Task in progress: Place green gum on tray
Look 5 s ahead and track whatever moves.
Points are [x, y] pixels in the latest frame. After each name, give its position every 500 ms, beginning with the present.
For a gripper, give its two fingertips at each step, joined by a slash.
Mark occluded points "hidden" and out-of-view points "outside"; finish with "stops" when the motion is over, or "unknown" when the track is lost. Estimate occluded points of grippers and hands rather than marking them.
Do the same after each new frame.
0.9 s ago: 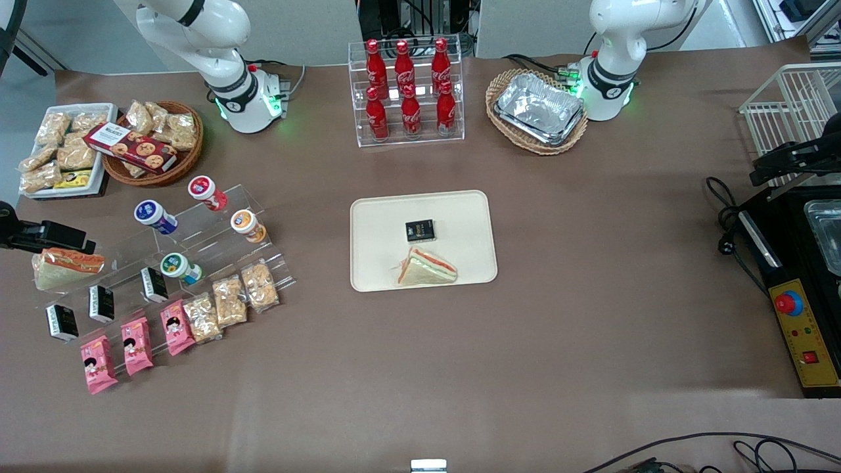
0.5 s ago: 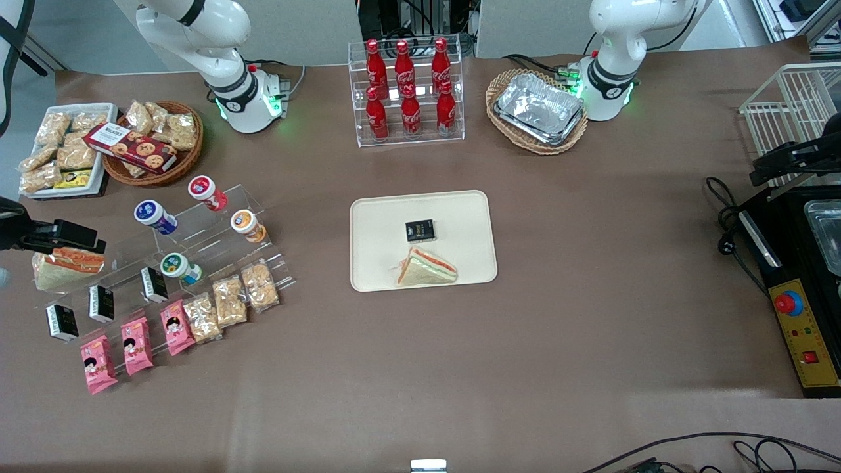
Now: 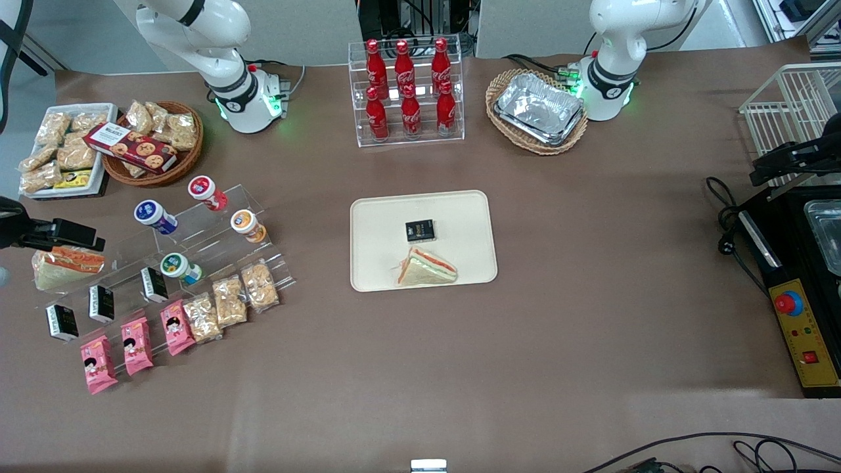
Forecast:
green gum bottle with white lid: [180, 268] [180, 268] [180, 268] [180, 268] [180, 268] [180, 268] [176, 268] [151, 252] [172, 228] [238, 221] [302, 224]
gripper: [56, 246]/[103, 246] [64, 230]/[109, 229] [102, 243]/[143, 241] [132, 264]/[170, 263] [157, 265]/[192, 263] [168, 266]/[190, 264] [166, 268]/[187, 266] [133, 249]/[157, 245] [128, 221]/[155, 217] [229, 207]/[256, 206] [295, 215]/[320, 215]

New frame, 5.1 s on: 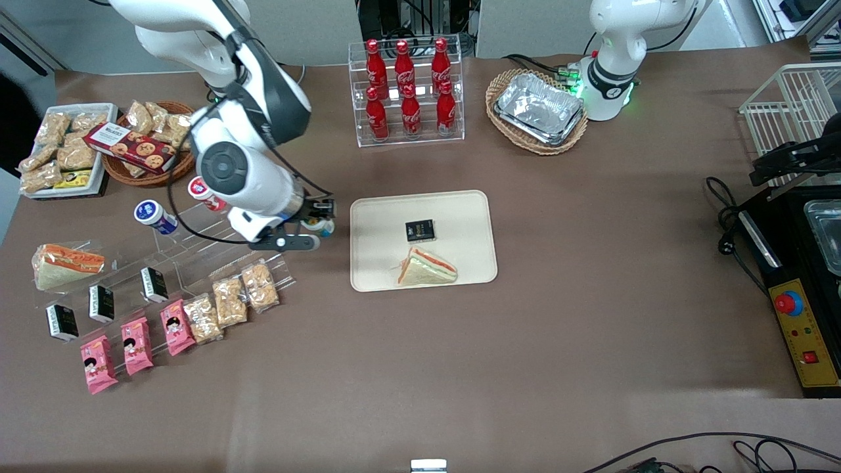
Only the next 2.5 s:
green gum bottle with white lid: [318, 225] [359, 232] [376, 228] stops
gripper: [306, 216]/[330, 216] [348, 225]/[370, 225] [365, 224]/[386, 225] [368, 223]/[396, 225] [344, 229]/[379, 232] [254, 231]/[294, 237]

